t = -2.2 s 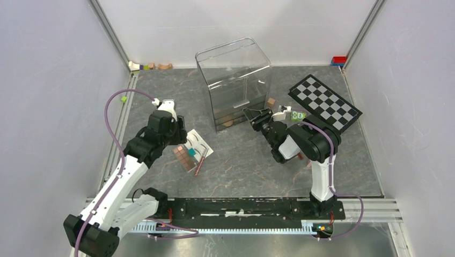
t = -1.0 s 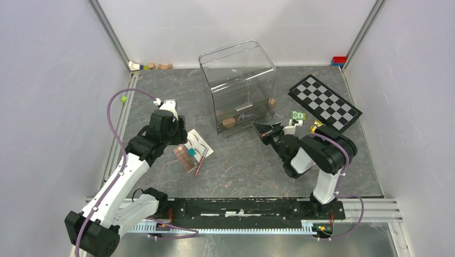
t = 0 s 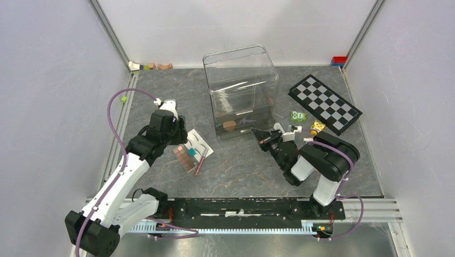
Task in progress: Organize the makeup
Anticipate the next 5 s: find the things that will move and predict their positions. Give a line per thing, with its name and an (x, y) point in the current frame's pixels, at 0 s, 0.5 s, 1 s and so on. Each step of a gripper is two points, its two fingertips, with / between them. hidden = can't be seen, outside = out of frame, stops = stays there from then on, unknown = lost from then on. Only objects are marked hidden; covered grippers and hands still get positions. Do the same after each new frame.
clear acrylic makeup organizer with drawer: (240, 90) (242, 93) (243, 96) (243, 97) (240, 94) (232, 90) (227, 89) stops
robot's right gripper: (251, 132)/(251, 132) (250, 134)/(252, 136) (255, 142)/(260, 143) (266, 130)/(280, 130) (275, 109)/(289, 109) (262, 100)/(275, 99) (262, 107)/(275, 106) (263, 121)/(276, 123) (247, 128)/(257, 136) (236, 119)/(246, 129) (239, 126)/(243, 130)

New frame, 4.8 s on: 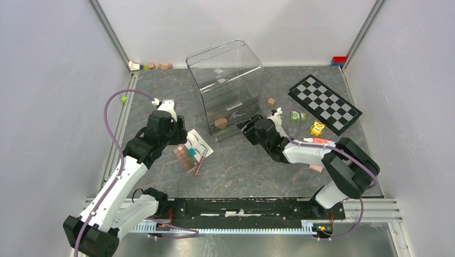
robot's right gripper: (238, 125)/(244, 131) (245, 128)/(248, 131) (246, 131)/(248, 133) (241, 133)/(245, 137) (237, 138)/(246, 143) (260, 122)/(276, 123) (255, 117)/(267, 113) (260, 121)/(262, 120) (259, 126)/(262, 125) (260, 123)/(270, 119) (286, 122)/(306, 123)

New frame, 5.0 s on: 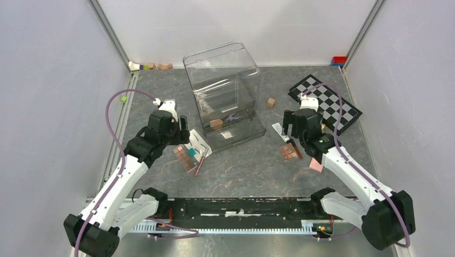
square copper eyeshadow palette: (289, 152) (289, 152) (289, 152) (289, 152) (289, 152) (289, 152) hidden (262, 122) (257, 124) (251, 126) (250, 128)
robot's right gripper: (287, 125)/(307, 126) (282, 137)/(299, 132) (281, 137)/(298, 133) (277, 150)/(293, 147) (278, 154)/(294, 151) (279, 155)/(295, 151) (282, 153)/(294, 150) (265, 129)/(278, 125) (248, 129)/(260, 125) (245, 126)/(257, 122) (243, 124)/(257, 120)

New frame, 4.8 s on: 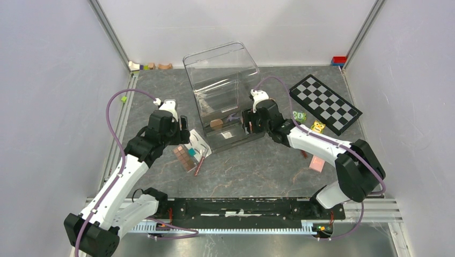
red lip gloss with black cap: (300, 149) (300, 149) (300, 149) (300, 148) (301, 145) hidden hidden hidden (232, 136) stops
robot's right gripper: (244, 125)/(257, 121) (247, 121)/(261, 117) (292, 134)/(308, 134) (295, 148)/(306, 148) (298, 148)/(300, 148) (292, 131)/(294, 130) (249, 126)/(250, 125) (235, 130)/(236, 128) (228, 128)/(229, 126) (231, 128)/(231, 126) (254, 134)/(257, 132)

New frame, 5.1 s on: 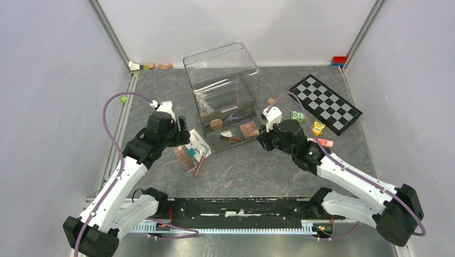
robot's left gripper: (173, 136)/(189, 134) (189, 157)/(201, 156) (175, 159)/(192, 153) (166, 163)/(180, 154) (170, 157)/(185, 147) (172, 159)/(186, 150) (173, 159)/(184, 151) (169, 163)/(182, 154) (173, 161)/(182, 154) (169, 158)/(178, 151) (167, 143)/(177, 136)
robot's right gripper: (257, 137)/(259, 135) (267, 151)/(270, 149) (268, 153)/(272, 151) (269, 155)/(273, 153) (270, 158)/(274, 156) (270, 158)/(274, 156) (271, 159)/(275, 157) (271, 159)/(276, 157) (272, 160)/(277, 158) (273, 160)/(278, 158) (274, 155)/(279, 153)

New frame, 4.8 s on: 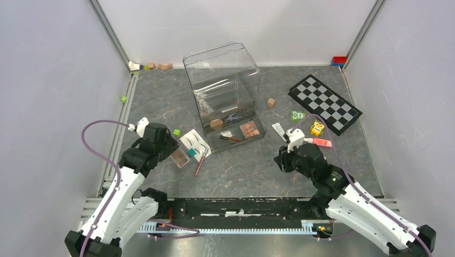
long brown eyeshadow palette: (177, 155) (199, 148) hidden hidden hidden hidden hidden hidden hidden (224, 128) (225, 128)
robot's left gripper: (167, 150)/(176, 142) (191, 134)/(204, 133) (218, 125)/(230, 132) (232, 121)/(239, 132) (236, 121)/(239, 133) (231, 121)/(234, 132) (228, 118)/(231, 129) (227, 119)/(229, 130) (227, 117)/(230, 131) (234, 107)/(240, 122) (203, 101)/(223, 117)
robot's right gripper: (274, 158)/(279, 156) (275, 155)/(280, 152) (279, 154)/(285, 152) (282, 153)/(288, 151) (285, 154)/(290, 152) (285, 154)/(290, 152) (283, 154)/(289, 151) (282, 155)/(288, 152) (281, 154)/(287, 152) (282, 146)/(290, 144) (284, 145)/(294, 143)

